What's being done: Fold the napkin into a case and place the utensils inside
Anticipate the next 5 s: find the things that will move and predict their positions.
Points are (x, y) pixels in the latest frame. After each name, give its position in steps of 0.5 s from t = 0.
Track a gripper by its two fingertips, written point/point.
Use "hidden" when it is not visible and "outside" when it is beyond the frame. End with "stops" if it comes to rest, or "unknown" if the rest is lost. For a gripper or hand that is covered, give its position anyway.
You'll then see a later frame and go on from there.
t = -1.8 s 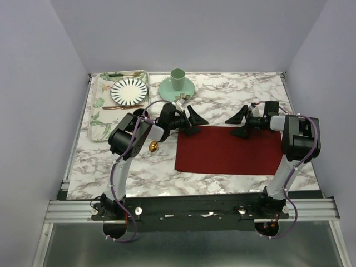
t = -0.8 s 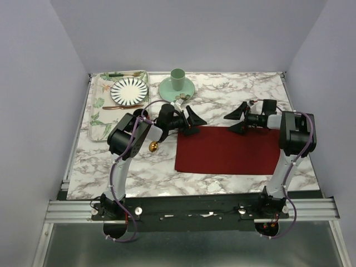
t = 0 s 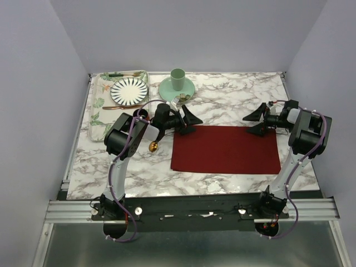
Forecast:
dark red napkin: (225, 150) (224, 150) (222, 150) (221, 150) (219, 149) stops
robot's left gripper: (194, 128)/(201, 121) (190, 129)/(197, 122) (187, 129)/(194, 122) (185, 129)/(192, 122) (185, 128)/(192, 122) (205, 122)/(212, 118) (193, 124)/(200, 118) (188, 124)/(194, 118) (184, 123)/(190, 116) (188, 124)/(194, 118) (190, 125)/(196, 119)
robot's right gripper: (244, 119)/(246, 130) (242, 123)/(245, 134) (243, 121)/(246, 133) (248, 121)/(251, 133) (251, 120)/(254, 131) (252, 125)/(258, 134) (257, 131)/(262, 138) (260, 134)/(264, 139) (261, 135)/(265, 139) (262, 133)/(267, 138) (255, 133)/(260, 137)

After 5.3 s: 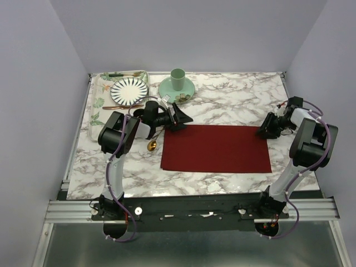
dark red napkin: (216, 149) (218, 150) (220, 151) (221, 151) (222, 151) (222, 151) (222, 151) (223, 151) (218, 151) (214, 150) (224, 152)
robot's left gripper: (186, 125)/(192, 119) (184, 125)/(189, 119) (194, 127)/(199, 121) (189, 127)/(193, 121) (178, 123)/(185, 118) (163, 143)/(173, 143) (164, 145)/(176, 146) (176, 144)/(180, 145) (167, 140)/(167, 140) (183, 129)/(183, 129) (219, 142)/(219, 142)
robot's right gripper: (256, 134)/(261, 137) (256, 134)/(261, 137) (254, 134)/(259, 136) (258, 138)/(262, 139) (255, 135)/(262, 137) (258, 129)/(269, 132) (262, 131)/(273, 134) (263, 133)/(275, 136) (266, 137)/(277, 141) (263, 140)/(273, 144) (260, 140)/(269, 145)

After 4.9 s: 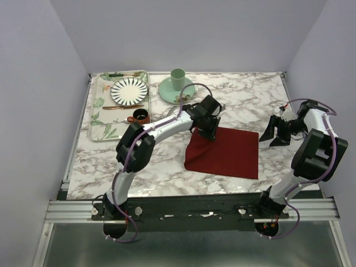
dark red napkin: (223, 152) (227, 152) (228, 151) (228, 151) (228, 151) (225, 150) (219, 149) (215, 148) (215, 149) (214, 149) (210, 146)
robot's left gripper: (214, 140)/(214, 140) (232, 139)/(232, 139) (208, 137)/(217, 138) (191, 145)/(198, 146) (196, 153)/(200, 152) (196, 156)/(196, 156) (177, 129)/(184, 133) (178, 135)/(183, 141) (178, 147)/(182, 152) (182, 147)/(185, 151) (174, 135)/(176, 138)
robot's right gripper: (260, 140)/(270, 145) (259, 141)/(267, 146) (258, 142)/(267, 147) (260, 146)/(268, 149) (262, 141)/(270, 144) (263, 138)/(271, 140) (258, 140)/(265, 141) (251, 143)/(254, 143) (249, 155)/(250, 155) (248, 153)/(249, 153) (246, 138)/(250, 138)

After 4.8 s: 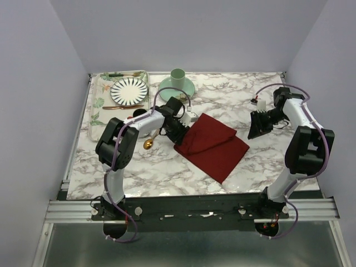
dark red napkin: (212, 147) (208, 145) (205, 144) (203, 144) (200, 146) (199, 147) (199, 147) (199, 147) stops
robot's left gripper: (178, 142)/(180, 144) (171, 126)/(175, 133) (182, 139)/(185, 143) (181, 149)/(184, 151) (179, 148)/(182, 153) (178, 126)/(183, 134) (180, 123)/(186, 130) (182, 127)/(188, 133) (184, 129)/(189, 134) (184, 125)/(189, 130) (187, 128)/(191, 133)
robot's right gripper: (249, 138)/(251, 138) (240, 140)/(244, 140) (224, 146)/(226, 146) (225, 153)/(227, 154) (223, 160)/(225, 162) (226, 132)/(229, 133) (225, 130)/(231, 131) (223, 133)/(228, 135) (223, 139)/(226, 140) (224, 140)/(228, 142) (225, 142)/(228, 143)

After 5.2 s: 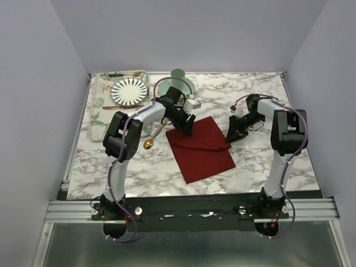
robot's left gripper: (187, 130)/(192, 135) (189, 133)/(191, 135) (188, 139)/(188, 139) (177, 159)/(177, 167) (186, 131)/(189, 141) (185, 134)/(190, 139) (183, 136)/(189, 140) (184, 138)/(188, 141) (181, 138)/(186, 141) (181, 140)/(185, 143) (181, 149)/(183, 151)

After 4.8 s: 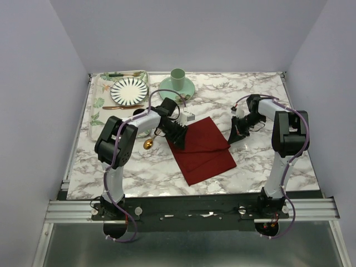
robot's left gripper: (182, 147)/(184, 149) (181, 160)/(182, 167) (189, 150)/(191, 159) (202, 152)/(204, 160) (204, 154)/(207, 162) (204, 154)/(207, 164) (204, 157)/(205, 160) (204, 156)/(204, 156) (205, 154)/(205, 154) (206, 166)/(206, 166) (202, 163)/(202, 163)
robot's right gripper: (228, 143)/(228, 143) (228, 144)/(228, 144) (228, 144)/(228, 144) (228, 144)/(228, 144) (228, 145)/(228, 145) (228, 145)/(228, 145) (228, 145)/(228, 145) (227, 143)/(227, 143) (229, 146)/(229, 146) (230, 154)/(230, 154) (229, 154)/(229, 154)

